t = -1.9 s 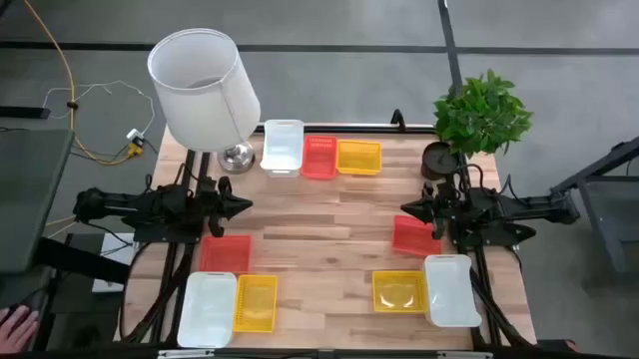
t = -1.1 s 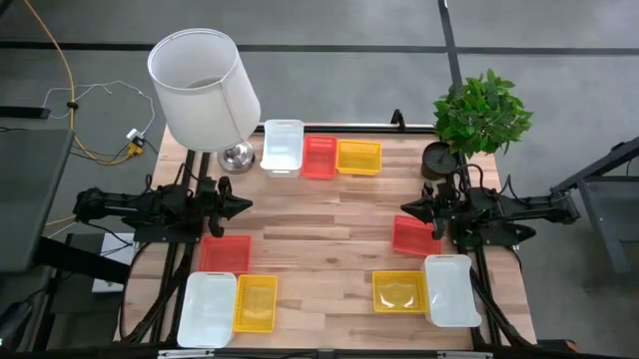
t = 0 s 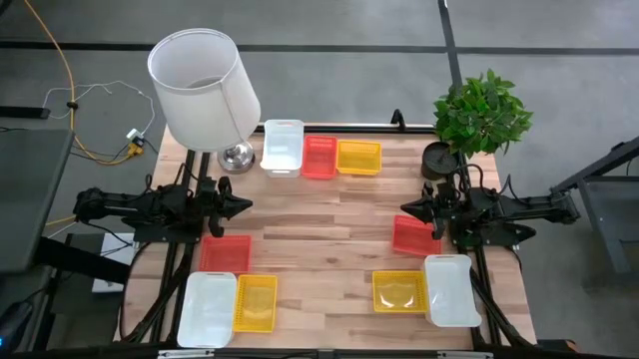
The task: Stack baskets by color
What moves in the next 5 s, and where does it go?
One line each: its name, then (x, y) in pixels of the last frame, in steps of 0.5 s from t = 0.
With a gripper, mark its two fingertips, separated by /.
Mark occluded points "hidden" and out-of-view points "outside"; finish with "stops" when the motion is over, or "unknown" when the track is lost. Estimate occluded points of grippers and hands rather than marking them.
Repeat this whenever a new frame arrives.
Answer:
robot's right gripper: (401, 207)/(401, 207) (401, 207)/(401, 207) (401, 207)/(401, 207) (401, 207)/(401, 207) (401, 207)/(401, 207) (401, 207)/(401, 207) (401, 207)/(401, 207) (401, 201)/(401, 201) (424, 185)/(424, 185) (392, 209)/(392, 209) (378, 205)/(379, 201)

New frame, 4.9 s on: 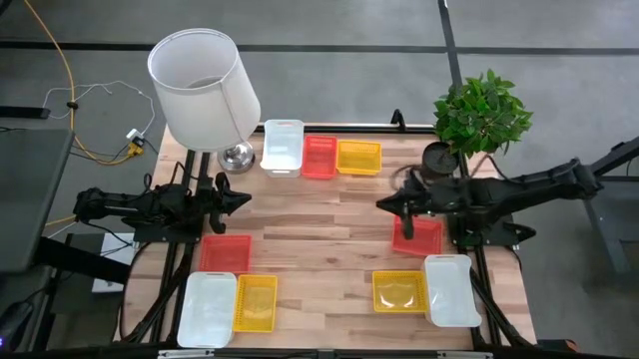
red plastic basket: (416, 235) (416, 235) (416, 235) (415, 233) (381, 213) (323, 164) (326, 146) (324, 148) (322, 151) (320, 154) (320, 156)
robot's right gripper: (376, 205)/(376, 203) (400, 225)/(405, 213) (408, 223)/(411, 211) (411, 214)/(411, 213) (382, 201)/(382, 200) (336, 147)/(336, 147) (337, 139)/(337, 139) (334, 140)/(334, 140) (335, 143)/(335, 143) (332, 144)/(337, 143) (335, 145)/(345, 140)

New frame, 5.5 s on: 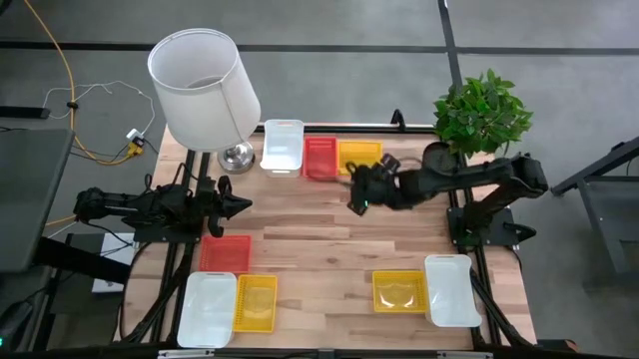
yellow plastic basket: (399, 291) (399, 291) (399, 291) (399, 291) (399, 291) (399, 291) (371, 269) (359, 207) (360, 161) stops
robot's right gripper: (356, 181)/(364, 171) (372, 201)/(380, 191) (353, 246)/(355, 236) (384, 272)/(383, 262) (393, 275)/(393, 266) (397, 277)/(397, 268) (380, 263)/(380, 263) (362, 184)/(362, 184) (363, 144)/(363, 144) (359, 136)/(359, 136) (360, 142)/(360, 142)

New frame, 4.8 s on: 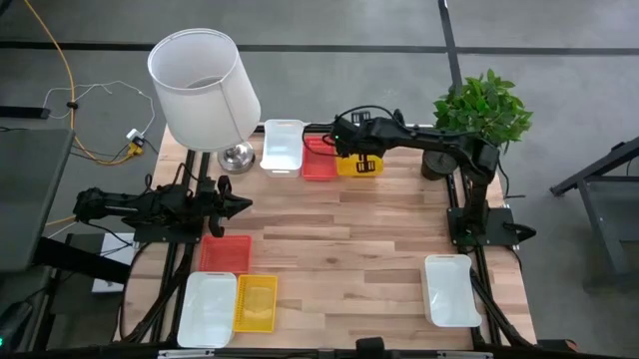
robot's left gripper: (252, 202)/(252, 202) (252, 202)/(252, 202) (252, 202)/(252, 202) (252, 202)/(252, 203) (252, 202)/(252, 202) (251, 200)/(251, 200) (252, 201)/(252, 201) (251, 200)/(251, 200) (249, 201)/(249, 202) (245, 214)/(244, 216) (268, 234)/(263, 249)
robot's right gripper: (359, 141)/(359, 141) (359, 144)/(359, 144) (363, 144)/(365, 133) (347, 145)/(347, 144) (343, 139)/(343, 139) (357, 137)/(357, 137) (354, 135)/(354, 135) (350, 189)/(350, 189) (353, 210)/(353, 210) stops

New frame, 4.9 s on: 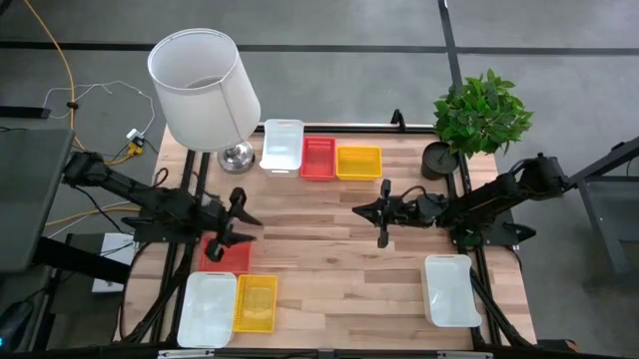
yellow plastic basket: (256, 303) (255, 303) (255, 302) (261, 295) (294, 260) (320, 229) (341, 203) (363, 176) (368, 164) (364, 159) (364, 156)
robot's left gripper: (263, 226)/(258, 239) (265, 258)/(259, 274) (265, 266)/(260, 280) (265, 276)/(262, 281) (289, 258)/(289, 258) (317, 192)/(317, 192) (339, 163)/(339, 163) (353, 153)/(353, 153) (348, 150)/(348, 150) (341, 143)/(341, 143) (340, 147)/(340, 147)
robot's right gripper: (352, 210)/(352, 210) (352, 211)/(352, 211) (352, 211)/(352, 211) (352, 211)/(352, 211) (352, 211)/(352, 211) (359, 223)/(359, 223) (365, 229)/(365, 229) (364, 224)/(364, 224) stops

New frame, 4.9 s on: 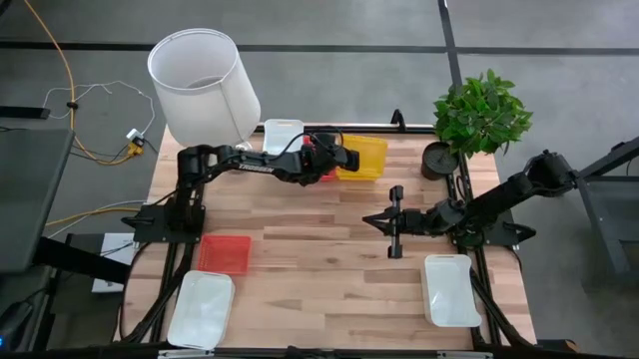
robot's left gripper: (340, 147)/(340, 147) (343, 153)/(343, 153) (347, 154)/(349, 155) (345, 150)/(356, 154) (345, 140)/(358, 146) (345, 141)/(356, 153) (312, 178)/(319, 196) (270, 219)/(271, 238) (269, 229)/(269, 248) (261, 241)/(255, 257) (255, 245)/(245, 256)

